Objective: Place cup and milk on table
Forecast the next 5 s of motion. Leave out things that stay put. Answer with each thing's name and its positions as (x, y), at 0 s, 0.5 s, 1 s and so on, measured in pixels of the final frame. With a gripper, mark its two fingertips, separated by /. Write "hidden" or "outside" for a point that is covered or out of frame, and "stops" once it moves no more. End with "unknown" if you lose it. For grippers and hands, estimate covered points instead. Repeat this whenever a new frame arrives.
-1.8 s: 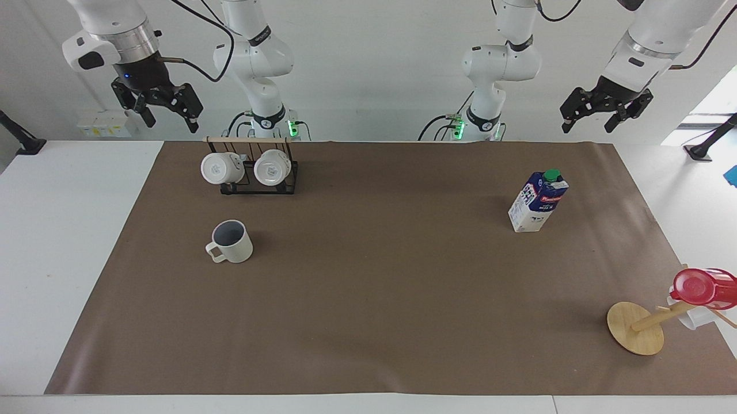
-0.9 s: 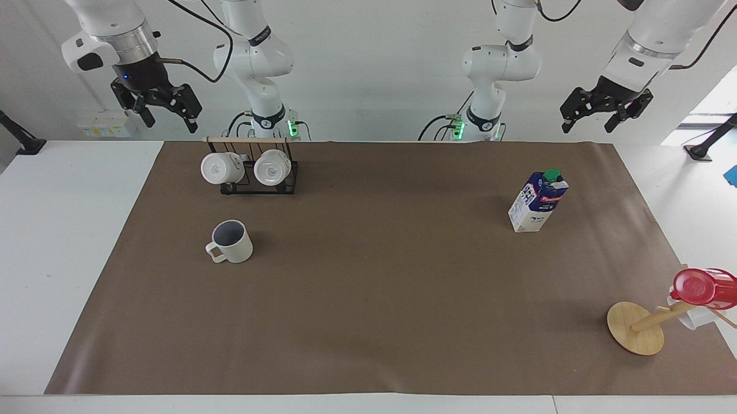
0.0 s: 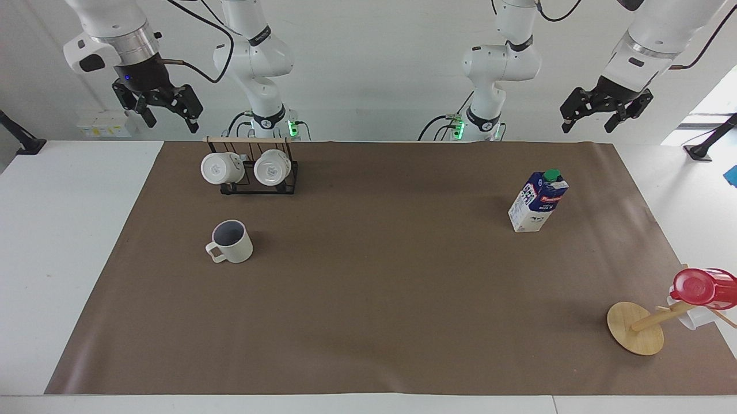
white mug with dark interior: (231, 241) (231, 241) (231, 241) (231, 241) (231, 241) (231, 241) (231, 241) (231, 241) (231, 241) (237, 240) (269, 228)
robot's right gripper: (153, 124)/(193, 130) (154, 124)/(193, 130) (155, 126)/(194, 131) (161, 135)/(200, 140) (199, 195)/(236, 197) (216, 239)/(249, 242) (222, 238)/(254, 241) (236, 241)/(254, 243) (242, 248)/(243, 249) (251, 237)/(253, 238) (305, 218)/(307, 218)

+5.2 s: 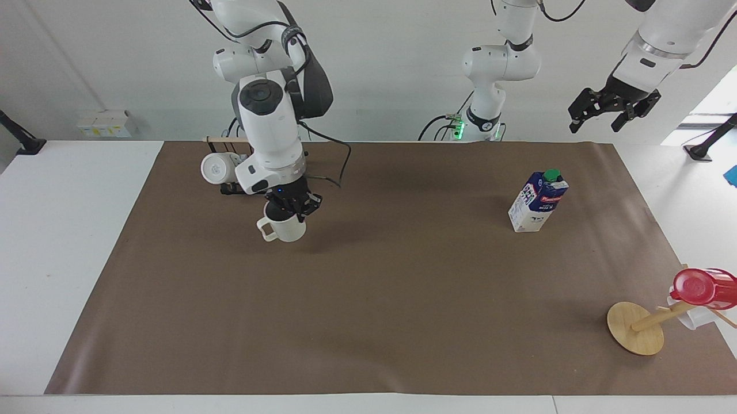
white mug with dark interior: (283, 222) (332, 211) (364, 209) stops
blue and white milk carton: (537, 201) (537, 201) (537, 201) (537, 201) (537, 201) (537, 201) (536, 201) (519, 197) (468, 188) (441, 190) (419, 199)
robot's left gripper: (566, 128)/(605, 127) (552, 148)/(589, 148) (546, 165)/(581, 166) (533, 181)/(566, 182) (529, 188)/(562, 189) (534, 190)/(558, 191) (538, 191)/(556, 191) (522, 184)/(538, 184) (468, 172)/(482, 171) (440, 174)/(454, 174) (416, 187)/(429, 187)
robot's right gripper: (328, 211)/(330, 211) (364, 205)/(365, 206) (378, 211)/(379, 211) (378, 209)/(380, 209) (375, 209)/(379, 210) (365, 202)/(393, 206) (334, 182)/(368, 188) (281, 178)/(316, 184) (224, 171)/(260, 176) (184, 171)/(220, 176) (164, 159)/(202, 164)

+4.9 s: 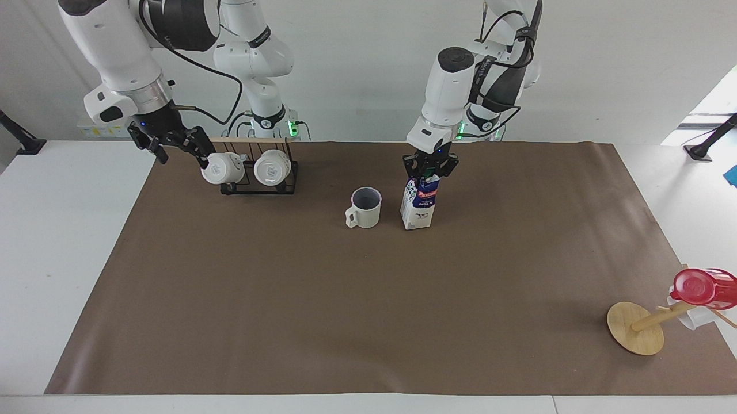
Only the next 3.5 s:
robot's left gripper: (417, 187)/(431, 186) (415, 188)/(429, 187) (408, 186)/(436, 184) (408, 179)/(440, 177) (430, 167)/(464, 164) (507, 161)/(546, 162) (550, 151)/(591, 153) (557, 149)/(597, 151)
robot's right gripper: (166, 161)/(203, 166) (157, 130)/(198, 135) (153, 112)/(194, 116) (157, 121)/(198, 125) stops

